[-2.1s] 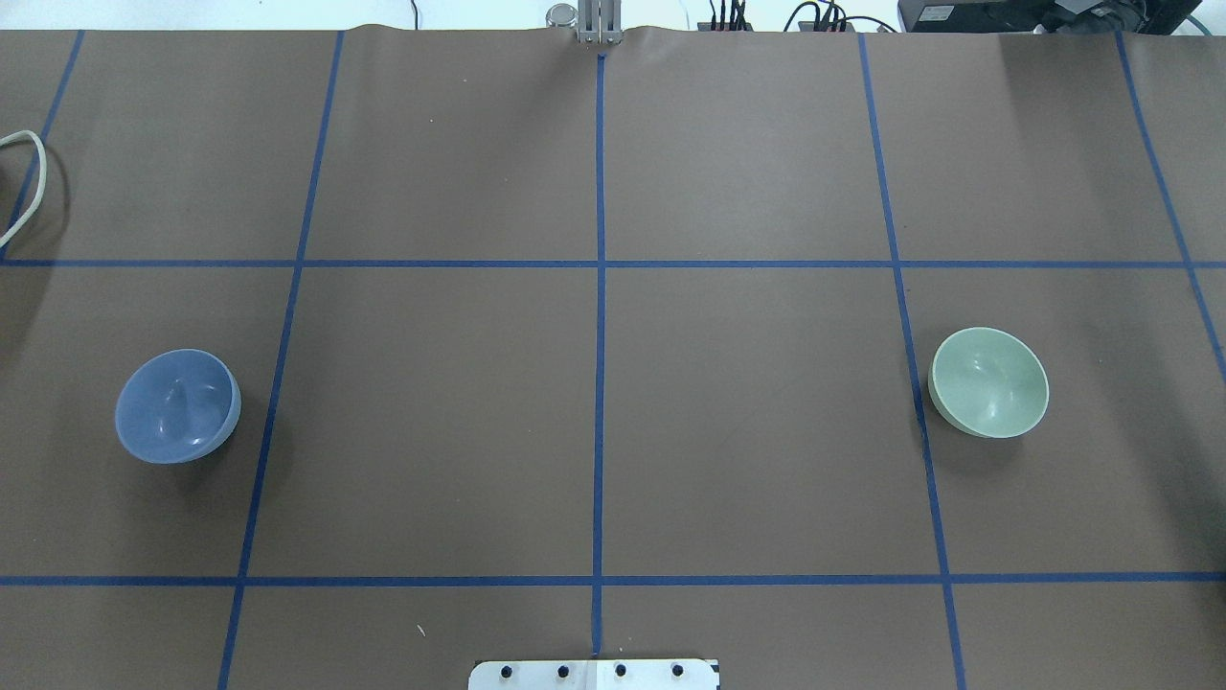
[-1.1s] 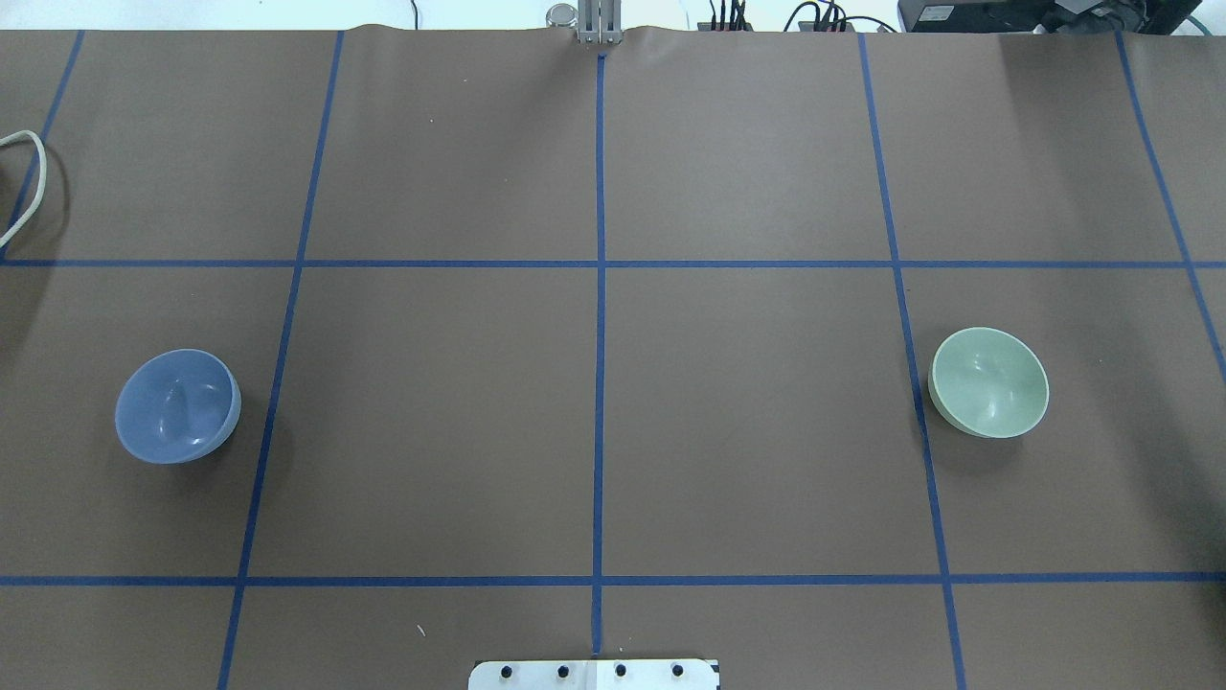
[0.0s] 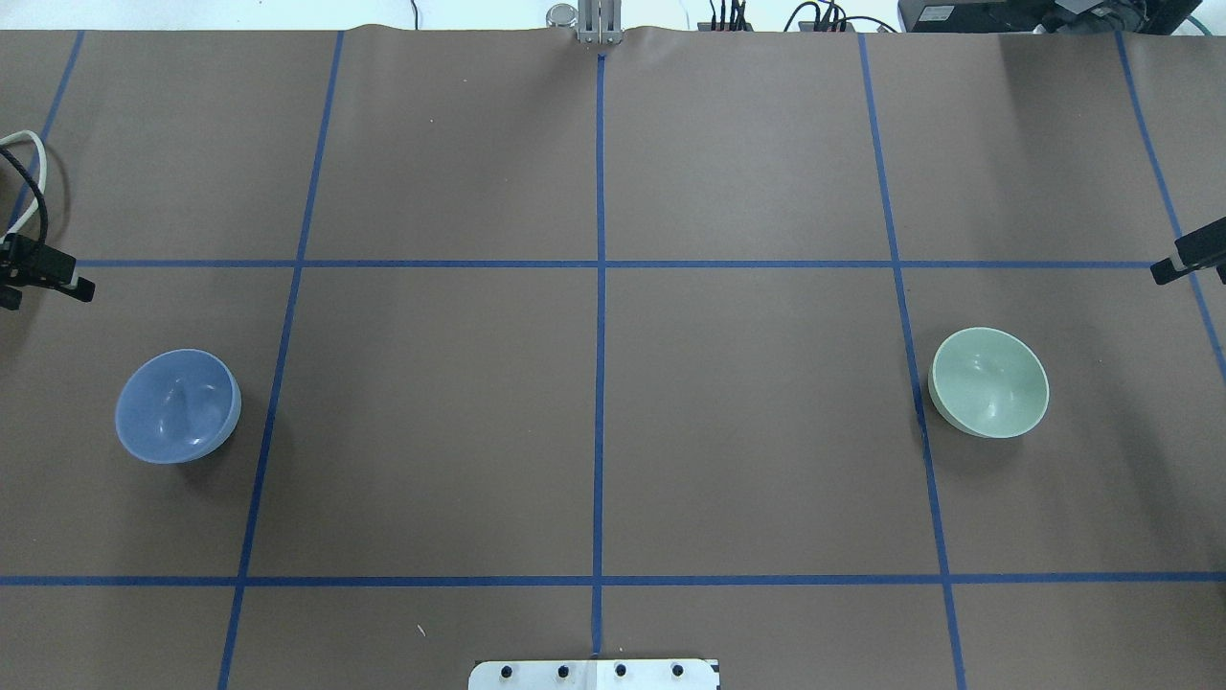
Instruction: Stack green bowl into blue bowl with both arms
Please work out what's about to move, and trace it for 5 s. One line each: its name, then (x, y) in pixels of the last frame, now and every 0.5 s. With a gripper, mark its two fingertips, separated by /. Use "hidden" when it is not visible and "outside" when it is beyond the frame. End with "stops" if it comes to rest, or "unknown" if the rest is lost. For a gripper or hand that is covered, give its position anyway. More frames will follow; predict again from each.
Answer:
blue bowl: (178, 406) (178, 406) (178, 406) (178, 406) (180, 405) (197, 395) (308, 363) (420, 330) (525, 306) (600, 311) (602, 315)
robot's left gripper: (19, 300)/(87, 293) (58, 346)/(125, 344) (73, 378)/(139, 377) (105, 402)/(154, 401) (125, 406)/(144, 405) (148, 396)/(151, 396) (243, 342)/(246, 341) (364, 310)/(368, 309) (471, 328)/(474, 326) (547, 334)/(550, 332) (554, 340)/(557, 339)
robot's right gripper: (1156, 278)/(1217, 278) (1092, 296)/(1154, 294) (1067, 311)/(1129, 303) (1064, 314)/(1125, 307) (1062, 315)/(1124, 307) (1060, 315)/(1121, 307) (1059, 316)/(1121, 308) (1052, 323)/(1113, 313) (1037, 333)/(1096, 321) (1027, 340)/(1085, 329) (1025, 340)/(1083, 329)

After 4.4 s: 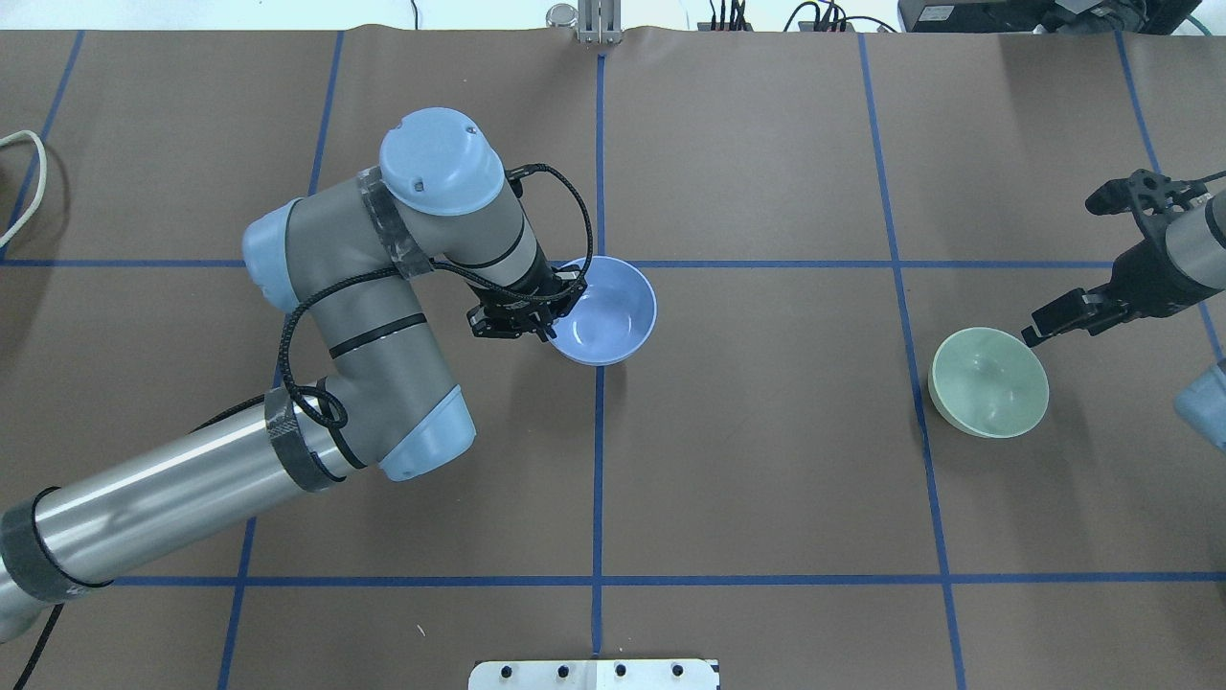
green bowl: (989, 383) (989, 383) (989, 383) (989, 383) (989, 383) (989, 383) (988, 383) (979, 380) (947, 346) (898, 290) (798, 244)
robot's left gripper: (544, 333)/(547, 331) (553, 340)/(556, 339) (555, 339)/(562, 336) (511, 332)/(569, 311) (408, 256)/(482, 236) (314, 195)/(391, 185) (302, 188)/(379, 178) (300, 187)/(377, 177) (296, 184)/(373, 174) (235, 166)/(312, 163) (194, 169)/(270, 171)
robot's right gripper: (1027, 339)/(1086, 328) (1025, 340)/(1083, 329) (1025, 340)/(1083, 329) (1020, 338)/(1076, 328) (1010, 352)/(1065, 341) (1004, 366)/(1048, 355) (1010, 371)/(1032, 365) (1014, 369)/(1019, 367) (1005, 358)/(1007, 357) (949, 295)/(951, 295) (842, 248)/(845, 248)

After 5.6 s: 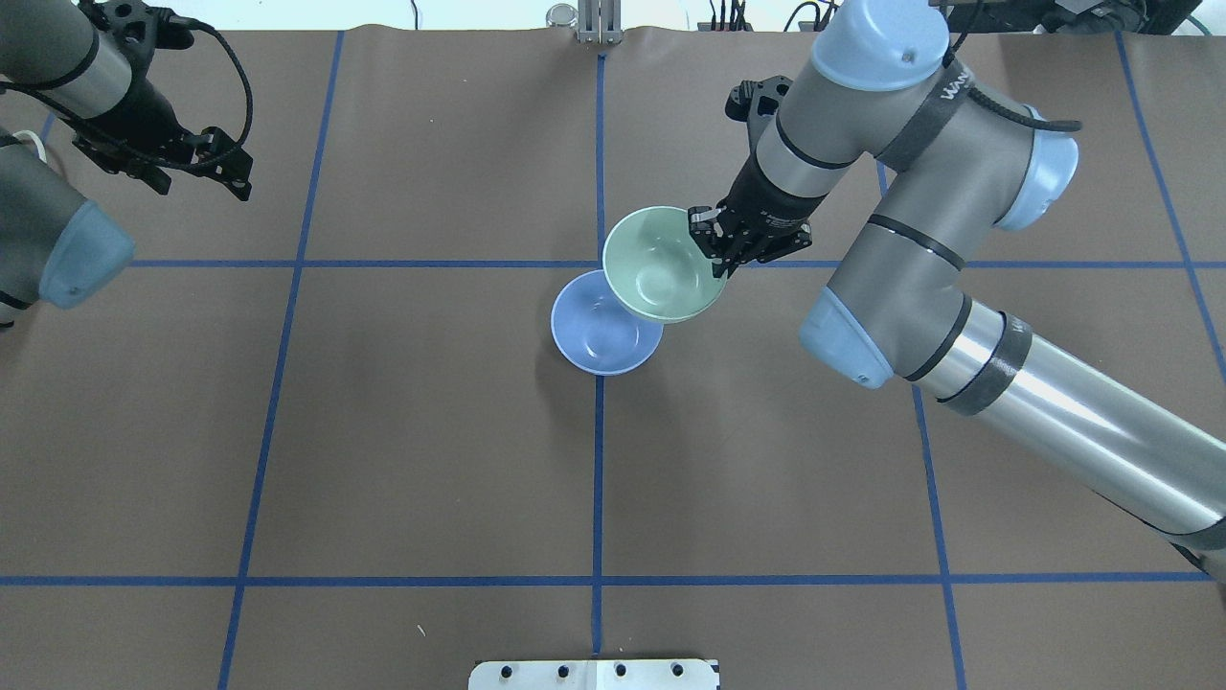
green bowl: (665, 264) (639, 272) (613, 280) (599, 287) (598, 294) (600, 299) (603, 301) (605, 301) (606, 308) stops
robot's left gripper: (170, 187)/(244, 193) (156, 199)/(227, 207) (154, 206)/(224, 213) (154, 208)/(223, 216) (153, 209)/(223, 216) (153, 211)/(223, 218) (153, 211)/(223, 218) (154, 210)/(223, 218) (154, 210)/(223, 217) (154, 210)/(223, 217) (144, 194)/(214, 201)
robot's right gripper: (720, 272)/(723, 272) (677, 286)/(680, 286) (664, 293)/(667, 293) (651, 291)/(654, 291) (650, 301)/(653, 301) (651, 304)/(654, 304) (657, 306)/(660, 306) (656, 306)/(659, 306) (656, 306)/(659, 306) (639, 304)/(685, 304) (638, 276)/(708, 279)

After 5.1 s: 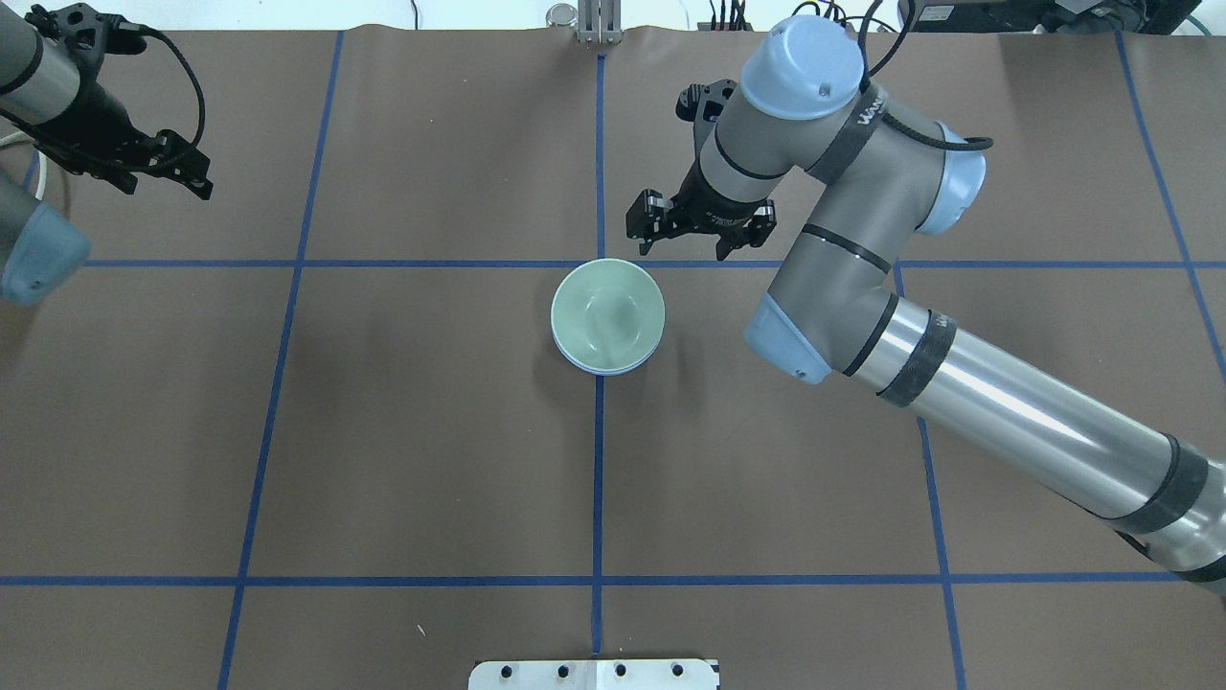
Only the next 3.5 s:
robot's left gripper: (135, 187)/(205, 193) (65, 160)/(134, 173) outside/(54, 172) outside/(15, 180) outside outside outside outside
robot's right gripper: (645, 254)/(715, 258) (700, 185)/(770, 194) (876, 149)/(943, 157) (1064, 146)/(1131, 156) (1189, 226)/outside outside outside outside

